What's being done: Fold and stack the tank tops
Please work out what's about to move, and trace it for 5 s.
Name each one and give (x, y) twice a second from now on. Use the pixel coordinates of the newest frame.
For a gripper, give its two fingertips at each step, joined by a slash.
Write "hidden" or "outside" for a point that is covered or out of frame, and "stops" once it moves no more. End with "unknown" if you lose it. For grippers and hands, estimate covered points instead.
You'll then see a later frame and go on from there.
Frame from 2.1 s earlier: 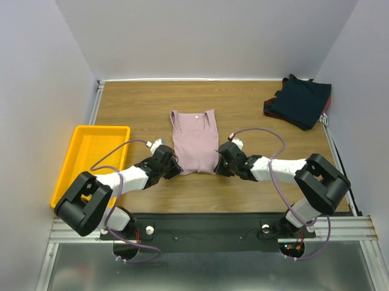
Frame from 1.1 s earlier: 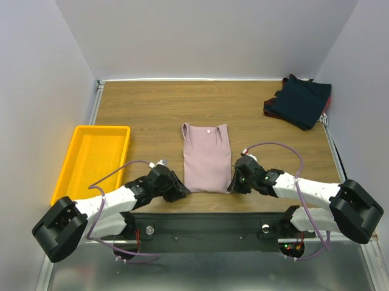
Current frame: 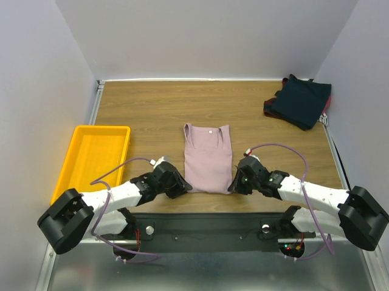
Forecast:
pink tank top: (208, 160) (207, 161) (206, 161) (205, 168) (202, 165) (201, 156) (199, 144) (204, 157) (209, 179) (208, 169) (209, 162)
robot's left gripper: (185, 191)/(191, 187) (185, 190)/(191, 185) (185, 188)/(185, 188) (187, 205)/(187, 205) (183, 174)/(183, 174) (180, 147)/(180, 147) (185, 123)/(185, 123) (188, 145)/(188, 145) (192, 173)/(192, 173) (189, 162)/(189, 162) (187, 155)/(187, 155)
robot's right gripper: (229, 189)/(229, 189) (230, 189)/(230, 189) (229, 188)/(229, 188) (229, 194)/(229, 194) (223, 173)/(223, 173) (225, 149)/(225, 149) (221, 130)/(221, 130) (220, 146)/(220, 146) (229, 168)/(229, 168) (230, 157)/(230, 157) (231, 150)/(231, 150)

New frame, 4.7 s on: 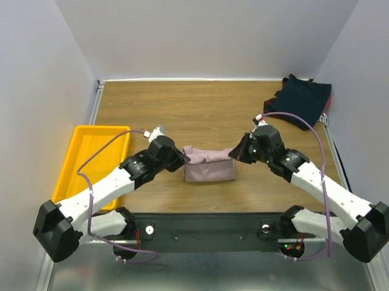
pink tank top: (209, 164) (208, 161) (207, 157) (204, 153) (204, 150) (205, 151) (212, 151) (216, 152) (215, 153) (215, 153) (219, 147)
robot's left gripper: (188, 159)/(188, 159) (186, 153)/(186, 153) (183, 145)/(183, 145) (186, 136)/(186, 136) (181, 126)/(191, 118) (181, 144)/(184, 142) (189, 158)/(190, 157) (200, 167)/(205, 165) (191, 146)/(197, 144) (188, 149)/(194, 147) (187, 148)/(193, 146)
robot's right gripper: (230, 153)/(230, 153) (232, 151)/(232, 151) (230, 146)/(230, 146) (231, 142)/(232, 142) (229, 130)/(241, 134) (225, 144)/(234, 146) (226, 139)/(230, 140) (221, 114)/(236, 117) (233, 149)/(248, 156) (228, 147)/(238, 154) (235, 140)/(237, 141)

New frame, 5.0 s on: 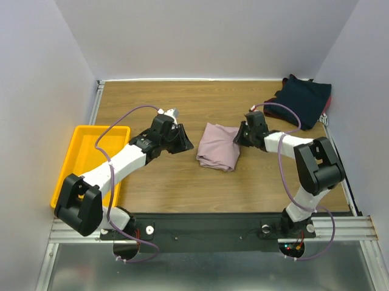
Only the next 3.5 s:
pink tank top: (219, 147) (241, 124) (261, 111) (274, 103) (284, 100) (287, 100) stops
robot's left gripper: (187, 148)/(193, 146) (186, 147)/(192, 146) (187, 146)/(193, 144) (191, 143)/(196, 142) (192, 146)/(198, 145) (193, 145)/(198, 144) (187, 133)/(194, 132) (175, 139)/(182, 138)
robot's right gripper: (235, 140)/(238, 140) (256, 115)/(258, 114) (277, 97)/(280, 96) (292, 85)/(294, 85) (309, 89)/(311, 89) (301, 91)/(320, 94) (273, 100)/(291, 109) (238, 145)/(256, 149)

